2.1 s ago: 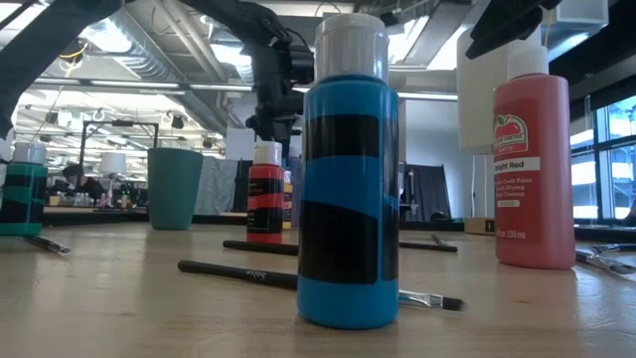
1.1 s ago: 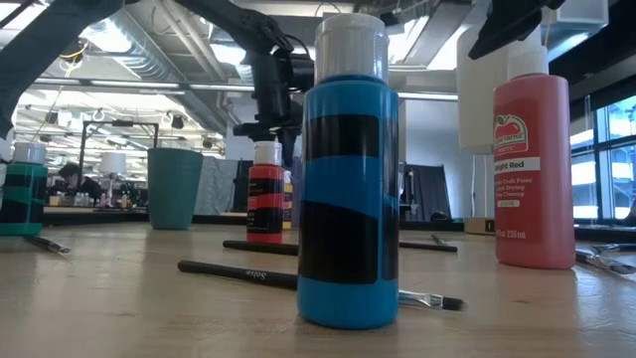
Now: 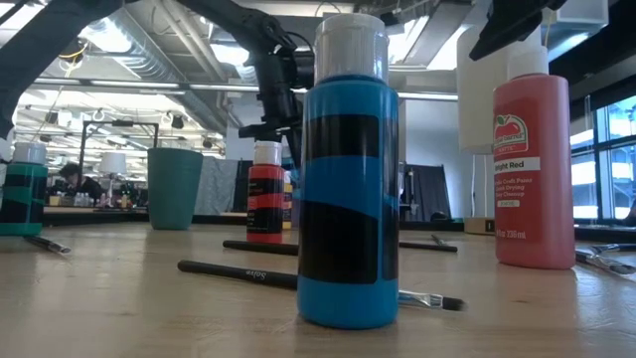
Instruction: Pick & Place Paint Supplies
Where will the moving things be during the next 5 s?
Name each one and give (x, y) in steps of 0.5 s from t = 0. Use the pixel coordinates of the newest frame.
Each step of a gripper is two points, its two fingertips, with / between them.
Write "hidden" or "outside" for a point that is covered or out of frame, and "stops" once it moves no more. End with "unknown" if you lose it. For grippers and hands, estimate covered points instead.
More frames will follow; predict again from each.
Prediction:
small light blue paint bottle: (310, 179) (305, 184) (303, 185) (302, 185) (302, 185) (302, 185) (301, 188) (296, 196) (293, 200) stops
robot's left gripper: (285, 168)/(298, 165) (280, 180)/(292, 178) (281, 180)/(293, 178) (277, 180)/(289, 179) (280, 180)/(292, 178) (280, 180)/(292, 178) (279, 180)/(291, 178) (280, 197)/(292, 197) (283, 190)/(296, 189) stops
robot's right gripper: (481, 39)/(471, 58) (484, 38)/(473, 58) (482, 51)/(471, 68) stops

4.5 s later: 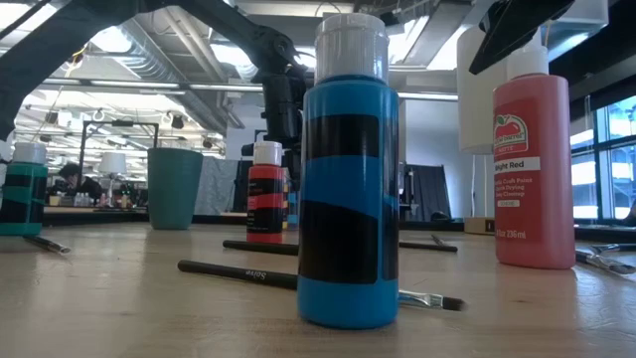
robot's left gripper: (283, 190)/(297, 188) (282, 192)/(295, 191) (287, 192)/(299, 191) (285, 192)/(301, 190) (293, 177)/(310, 173) (281, 153)/(297, 150) (274, 96)/(286, 92) outside outside outside (210, 20)/outside
robot's right gripper: (485, 55)/(471, 72) (485, 54)/(471, 72) (487, 56)/(473, 74) (489, 57)/(474, 74) (489, 57)/(475, 74) (489, 57)/(475, 75) (516, 64)/(498, 78) (599, 104)/(566, 117) (604, 155)/(559, 162) (557, 143)/(532, 157) (563, 158)/(538, 162)

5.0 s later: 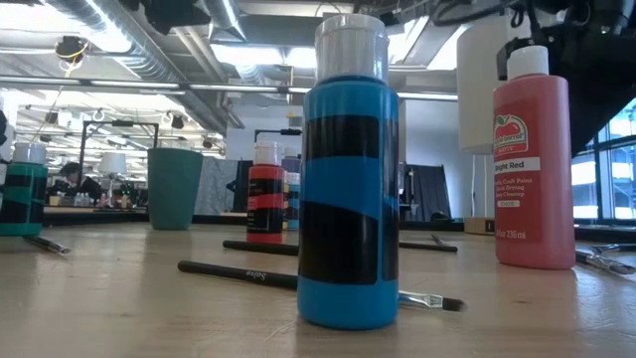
large bright red paint bottle: (533, 162) (533, 162) (533, 162) (533, 162) (533, 162) (533, 162) (533, 162) (533, 162) (533, 162) (536, 162) (548, 161)
robot's left gripper: (210, 20)/outside (209, 14)/outside (211, 20)/outside (226, 29)/(215, 3) (227, 22)/outside (226, 22)/outside (226, 24)/outside (225, 24)/outside (226, 22)/outside (223, 9)/outside (224, 9)/outside
robot's right gripper: (563, 158)/(538, 162) (574, 163)/(547, 165) (583, 162)/(554, 166) (602, 159)/(565, 166) (607, 158)/(571, 166) (612, 157)/(577, 166) outside/(596, 175) outside/(601, 176) (627, 174)/(593, 180) (634, 191)/(589, 192) outside/(603, 232)

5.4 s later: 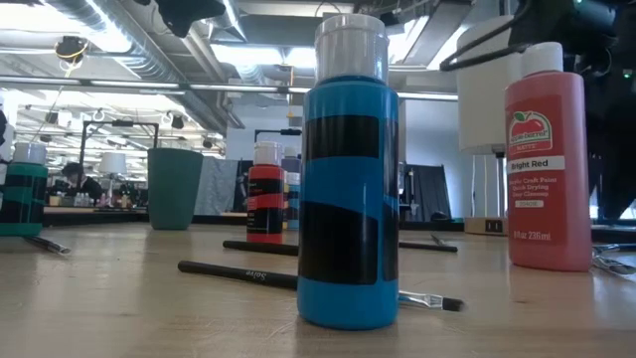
robot's right gripper: (613, 219)/(575, 216) outside/(601, 219) (580, 167)/(548, 175) (567, 179)/(551, 181) (584, 211)/(568, 213) (602, 236)/(580, 237) (610, 242)/(587, 243) (613, 254)/(590, 252) (616, 257)/(589, 253) (622, 261)/(583, 251) (628, 261)/(586, 252)

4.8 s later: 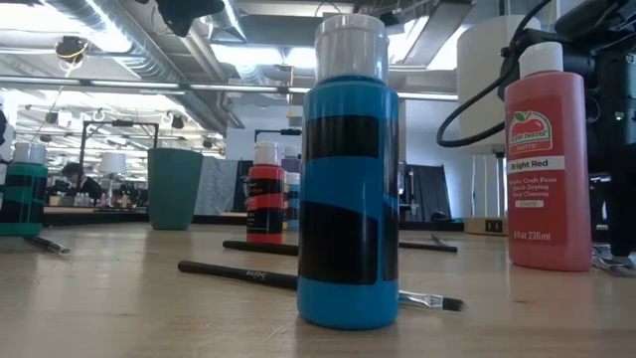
thin black paintbrush: (626, 248) (626, 248) (626, 248) (626, 248) (624, 243) (603, 211) (565, 173) (498, 123) (428, 72) (374, 35) (355, 29)
robot's left gripper: (222, 5)/outside (221, 3)/outside (221, 3)/outside (221, 3)/outside (221, 3)/outside (222, 2)/outside outside outside outside outside (327, 1)/outside
robot's right gripper: (625, 261)/(584, 252) (623, 260)/(593, 254) (609, 258)/(599, 256) (604, 257)/(604, 256) (601, 251)/(600, 251) (561, 213)/(561, 213) (506, 161)/(506, 161) (474, 101)/(474, 101) (397, 44)/(397, 44) outside outside

